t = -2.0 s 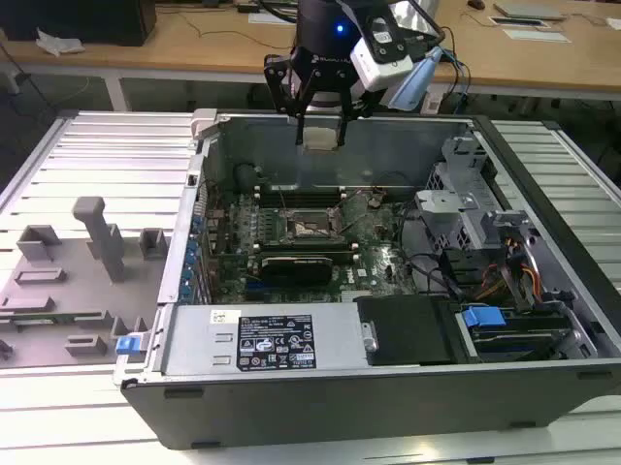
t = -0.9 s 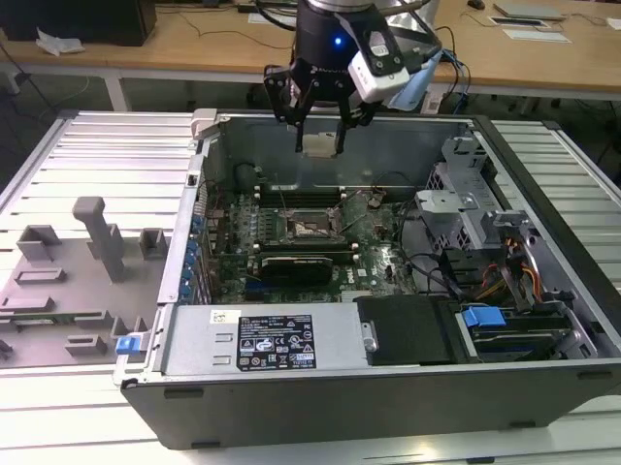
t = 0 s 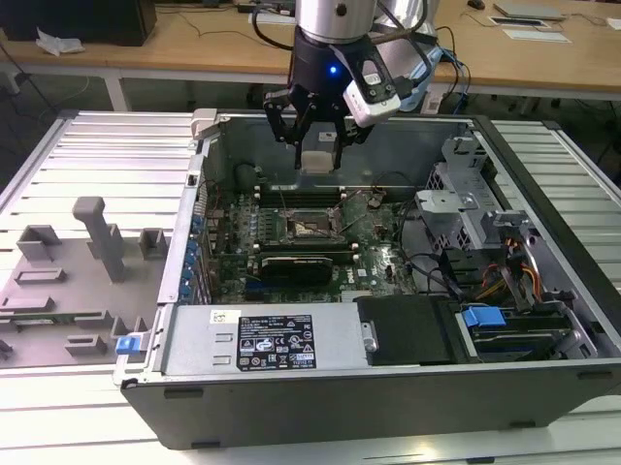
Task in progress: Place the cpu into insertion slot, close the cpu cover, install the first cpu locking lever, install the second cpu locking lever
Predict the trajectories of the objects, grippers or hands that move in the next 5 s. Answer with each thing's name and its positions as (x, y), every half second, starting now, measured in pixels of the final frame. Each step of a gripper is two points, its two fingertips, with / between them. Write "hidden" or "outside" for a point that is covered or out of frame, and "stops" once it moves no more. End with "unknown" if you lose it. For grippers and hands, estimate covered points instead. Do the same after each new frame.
square silver CPU: (317, 162) (317, 165) (317, 168) (317, 173) (317, 177) (317, 182) (316, 185) (316, 187) stops
gripper: (333, 166)/(300, 165) (334, 167)/(302, 167) (332, 172)/(300, 172) (331, 182)/(300, 181) (332, 186)/(301, 184) (333, 189)/(302, 184) (333, 191)/(303, 184) (333, 193)/(305, 184) (333, 195)/(306, 184) (333, 197)/(308, 184) (332, 200)/(310, 184)

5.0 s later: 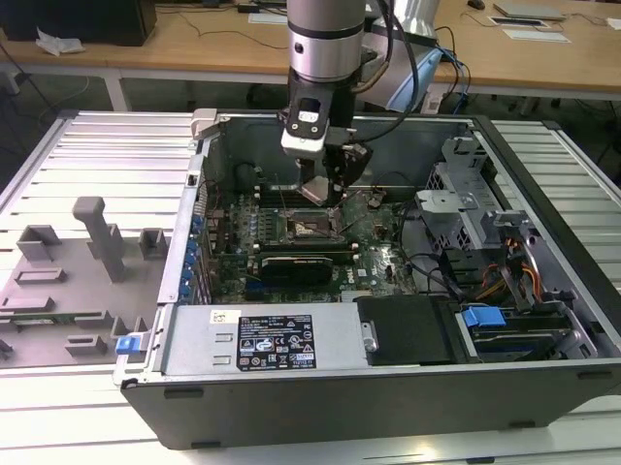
square silver CPU: (316, 191) (317, 192) (317, 194) (318, 195) (318, 197) (319, 199) (319, 201) (319, 203) (318, 205) stops
gripper: (332, 200)/(310, 184) (331, 203)/(312, 185) (330, 204)/(314, 186) (328, 206)/(315, 187) (327, 208)/(317, 188) (324, 212)/(318, 192) (323, 215)/(318, 195) (322, 216)/(318, 196) (321, 216)/(317, 196) (320, 219)/(317, 199) (320, 222)/(317, 202)

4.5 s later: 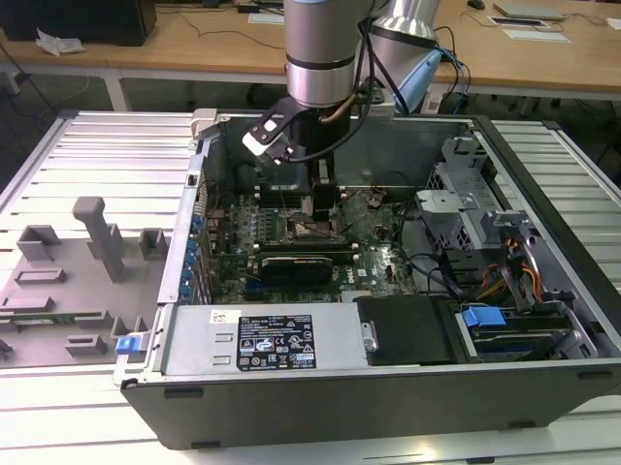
square silver CPU: (317, 206) (317, 208) (317, 210) (316, 212) (316, 213) (314, 214) (313, 216) (312, 219) stops
gripper: (320, 219)/(317, 199) (320, 222)/(317, 202) (320, 224)/(316, 204) (319, 224)/(315, 205) (318, 225)/(314, 205) (316, 226)/(313, 206) (315, 228)/(312, 209) (314, 230)/(311, 210) stops

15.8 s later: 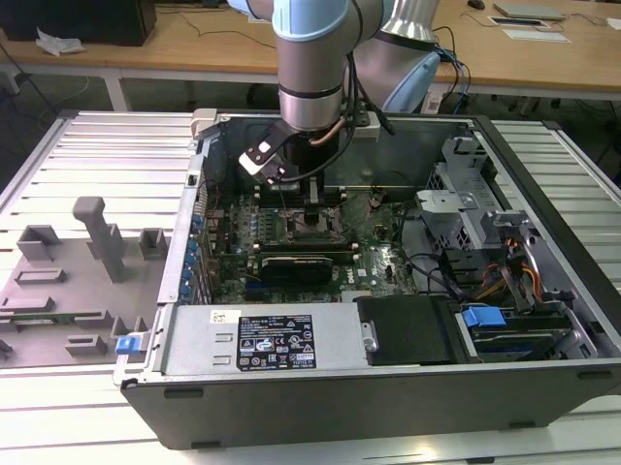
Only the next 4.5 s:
gripper: (312, 221)/(312, 220) (311, 221)/(311, 221) (311, 223)/(311, 222) (311, 223)/(311, 222) (312, 219)/(312, 218) (313, 210)/(313, 210) (314, 198)/(314, 198) stops

